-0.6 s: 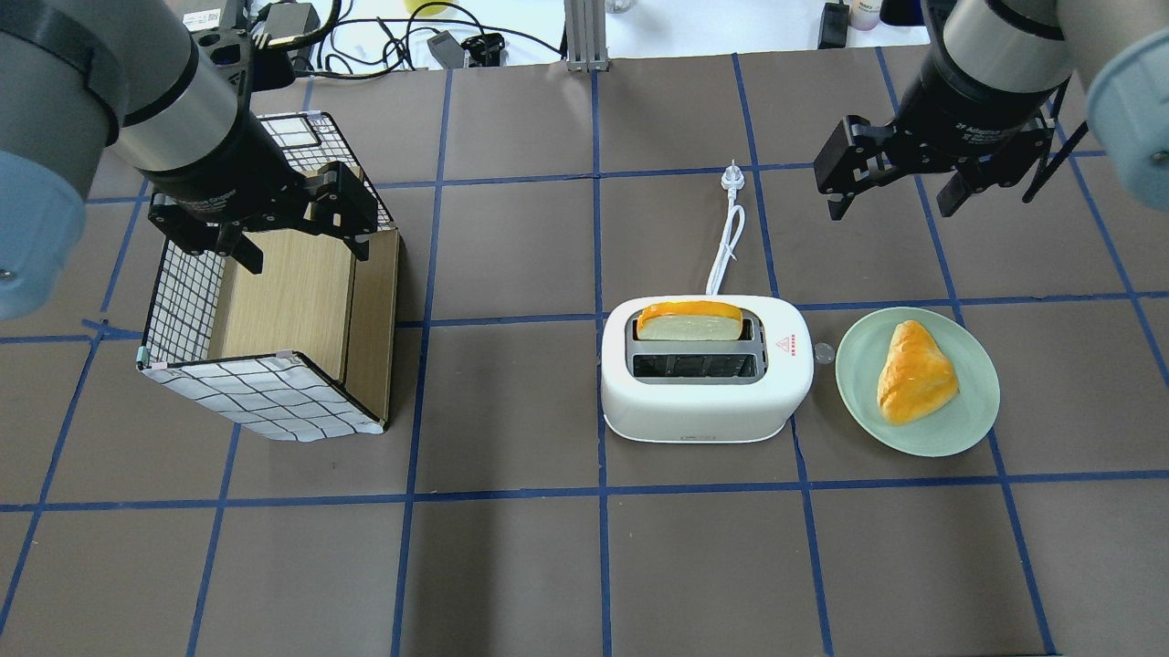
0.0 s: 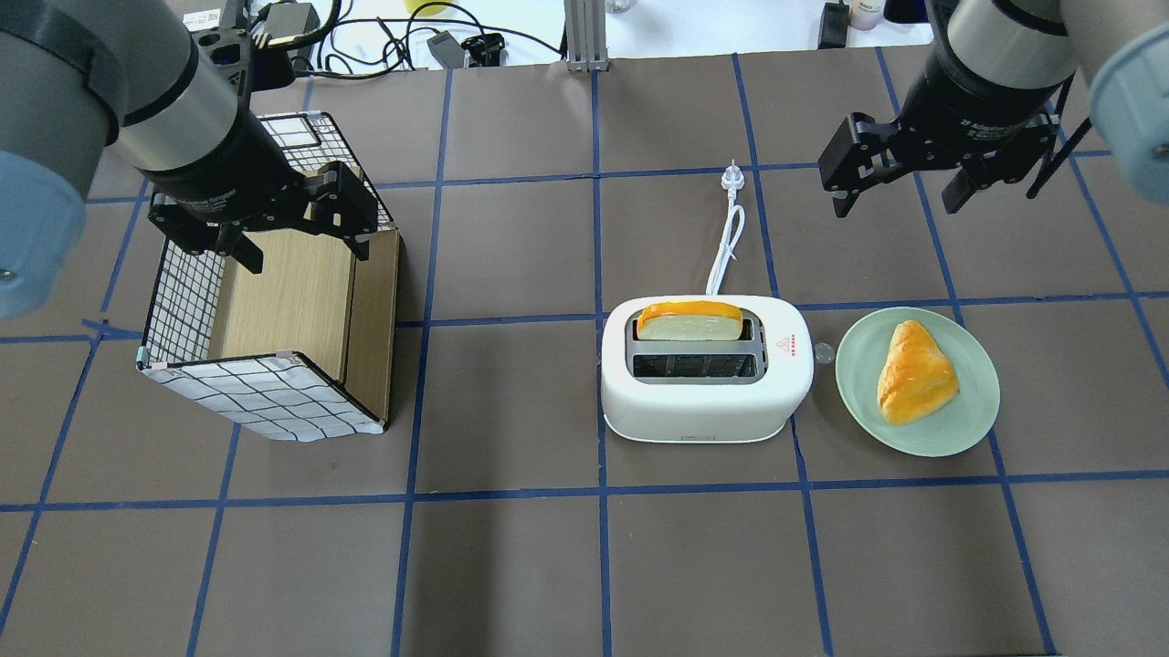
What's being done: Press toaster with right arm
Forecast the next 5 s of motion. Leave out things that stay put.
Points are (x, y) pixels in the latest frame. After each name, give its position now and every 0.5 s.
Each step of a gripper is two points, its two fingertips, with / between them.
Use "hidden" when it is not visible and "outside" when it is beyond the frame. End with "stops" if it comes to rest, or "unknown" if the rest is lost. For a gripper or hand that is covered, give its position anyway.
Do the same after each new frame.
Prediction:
right gripper: (840, 215)/(950, 210) (845, 217)/(948, 212) (849, 218)/(946, 214) (854, 231)/(933, 228) (859, 261)/(906, 259) (865, 290)/(879, 289) (857, 316)/(866, 316) (847, 343)/(855, 343) (838, 363)/(845, 363) (830, 367)/(837, 367) (822, 372)/(829, 372)

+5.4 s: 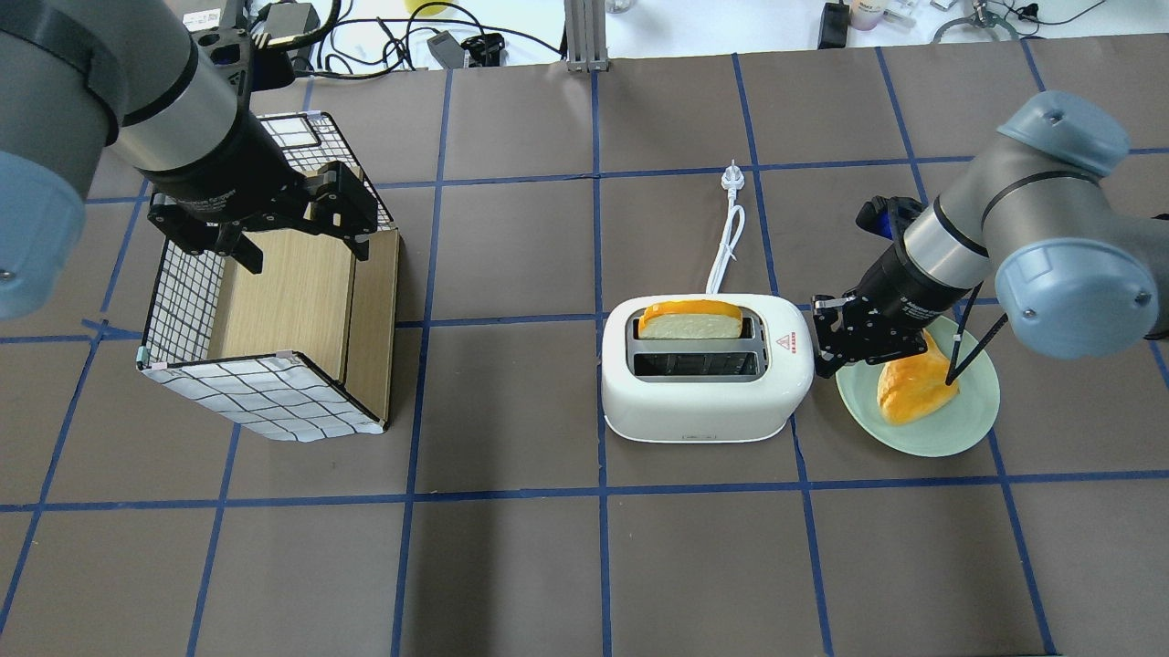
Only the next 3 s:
right gripper: (820, 372)/(827, 372) (819, 374)/(826, 374) (821, 365)/(829, 366) (827, 349)/(839, 352) (852, 300)/(884, 311) (877, 261)/(964, 281) (876, 231)/(984, 250)

